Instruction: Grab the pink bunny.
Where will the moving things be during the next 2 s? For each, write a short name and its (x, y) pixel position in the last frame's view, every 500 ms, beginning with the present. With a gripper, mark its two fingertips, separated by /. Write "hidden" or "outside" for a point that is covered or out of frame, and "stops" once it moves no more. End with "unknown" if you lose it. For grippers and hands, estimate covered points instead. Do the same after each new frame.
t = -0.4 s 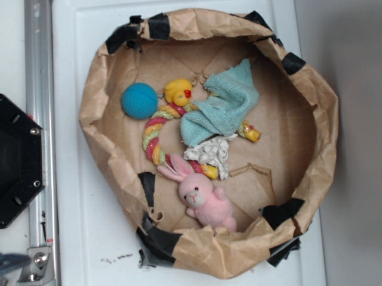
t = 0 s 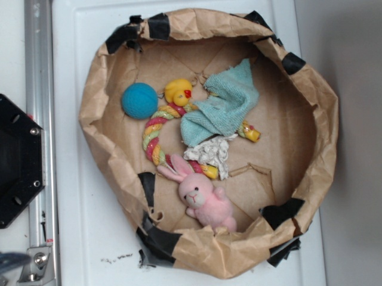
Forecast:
robot's right gripper: outside (154, 112)/(145, 183) (228, 150)/(204, 204) (222, 222)/(177, 254) (220, 202)/(193, 225)

